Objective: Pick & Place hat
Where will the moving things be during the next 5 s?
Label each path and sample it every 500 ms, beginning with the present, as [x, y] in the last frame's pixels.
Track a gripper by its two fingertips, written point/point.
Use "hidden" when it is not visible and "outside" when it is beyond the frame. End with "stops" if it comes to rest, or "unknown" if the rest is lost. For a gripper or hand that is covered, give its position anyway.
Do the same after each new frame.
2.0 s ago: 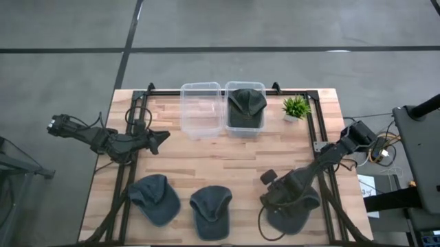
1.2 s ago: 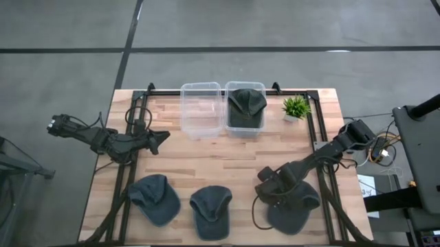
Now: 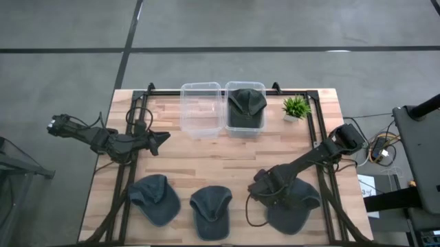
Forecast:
blue baseball cap: [293, 207] [293, 206] [291, 202] [275, 185] [251, 169] [231, 155] [217, 144] [212, 133] [206, 122] stops
robot's left gripper: [171, 135]/[172, 137] [171, 135]/[172, 137] [171, 135]/[172, 137] [171, 135]/[173, 136] [172, 135]/[174, 137] [173, 135]/[174, 136] [177, 140]/[177, 141] [180, 138]/[181, 140] [182, 136]/[182, 138] [179, 129]/[180, 131] [178, 120]/[179, 122]
robot's right gripper: [275, 197]/[272, 195] [275, 198]/[274, 196] [274, 191]/[274, 191] [261, 175]/[261, 174] [245, 156]/[245, 156] [237, 145]/[237, 145] [230, 122]/[230, 122] [229, 110]/[229, 110] stops

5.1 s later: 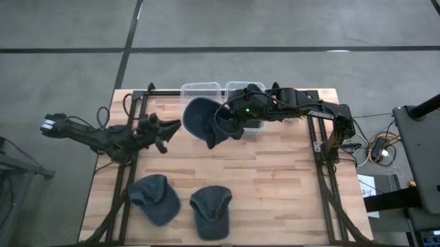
blue baseball cap: [208, 122] [207, 117] [205, 112] [204, 108] [203, 106] [202, 104] [201, 104] [200, 103] [198, 104] [196, 104] [193, 102]
robot's left gripper: [179, 120]/[180, 122] [184, 122]/[185, 124] [181, 121]/[182, 123] [181, 120]/[182, 122] [183, 120]/[183, 122] [181, 117]/[184, 123] [182, 114]/[187, 123] [182, 109]/[190, 118] [184, 105]/[191, 113] [187, 105]/[189, 107] [185, 104]/[185, 104]
robot's right gripper: [229, 111]/[229, 111] [226, 106]/[226, 106] [227, 101]/[227, 101] [226, 98]/[226, 98] [226, 96]/[226, 96] [226, 96]/[226, 96] [226, 96]/[226, 96] [225, 96]/[225, 96] [224, 97]/[224, 97] [221, 99]/[221, 99] [223, 102]/[224, 99]

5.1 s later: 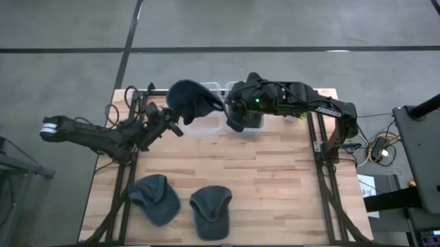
blue baseball cap: [192, 101] [198, 95] [203, 92] [204, 97] [203, 103] [203, 105] [204, 105] [204, 105] [205, 106] stops
robot's left gripper: [182, 101]/[182, 101] [182, 91]/[182, 91] [191, 88]/[191, 88] [189, 91]/[189, 91] [192, 96]/[192, 96] [194, 99]/[195, 99] [194, 99]/[195, 99] [193, 99]/[194, 99] [192, 98]/[196, 99] [194, 82]/[200, 84] [200, 107]/[204, 111]
robot's right gripper: [227, 102]/[229, 98] [241, 106]/[243, 100] [251, 112]/[252, 107] [260, 118]/[260, 114] [254, 128]/[255, 124] stops

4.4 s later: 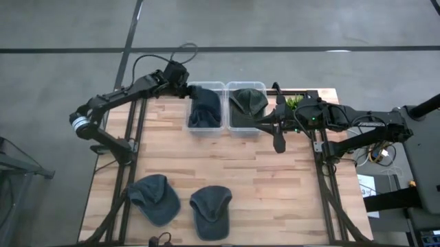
robot's left gripper: [194, 90]/[199, 91] [196, 91]/[201, 94] [196, 137]/[201, 141] [185, 154]/[189, 160] [178, 161]/[177, 169] [176, 174]/[172, 181] [175, 181]/[171, 188] [174, 184]/[170, 190] [172, 186]/[168, 192] [171, 188]/[169, 191] [166, 190]/[166, 190]
robot's right gripper: [254, 126]/[255, 123] [254, 127]/[255, 123] [254, 132]/[254, 128] [254, 140]/[254, 137] stops

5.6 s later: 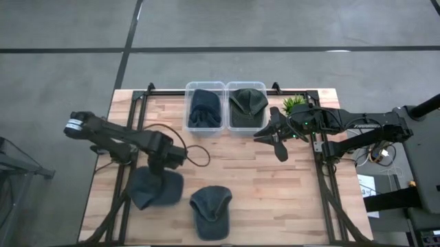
blue baseball cap: [155, 187] [180, 152] [205, 116] [210, 102] [209, 99] [207, 101] [207, 103] [207, 104] [207, 105] [206, 107] [206, 109]
robot's left gripper: [159, 171]/[159, 171] [169, 143]/[169, 144] [189, 108]/[189, 108] [194, 87]/[195, 87] [194, 96]/[194, 96] [191, 97]/[191, 97] [193, 102]/[194, 102] [194, 101]/[194, 101] [194, 102]/[195, 102] [193, 98]/[197, 98] [188, 97]/[192, 97]
robot's right gripper: [254, 140]/[254, 137] [254, 140]/[254, 137] [271, 133]/[271, 129] [280, 136]/[279, 133] [281, 142]/[280, 138] stops

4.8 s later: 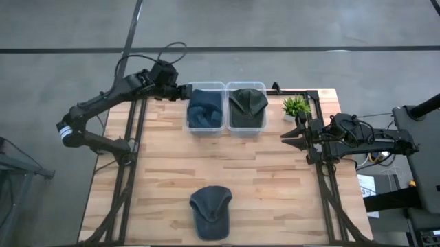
blue baseball cap: [211, 212] [211, 212] [211, 212] [211, 212] [211, 212] [211, 212] [211, 212] [210, 212] [211, 209] [213, 197] [215, 182]
robot's left gripper: [187, 93]/[191, 93] [196, 126]/[197, 129] [193, 177]/[196, 180] [197, 204]/[203, 204] [193, 222]/[199, 220] [191, 217]/[197, 216] [193, 217]/[199, 216] [196, 219]/[201, 218] [201, 215]/[201, 215] [190, 196]/[190, 196] [195, 173]/[195, 173]
robot's right gripper: [281, 141]/[281, 138] [282, 141]/[281, 138] [281, 141]/[281, 138] [281, 141]/[281, 138] [281, 141]/[281, 138] [282, 142]/[281, 139] [282, 142]/[281, 139] [282, 142]/[281, 139] [282, 142]/[281, 139] [281, 143]/[280, 140] [265, 149]/[264, 146]

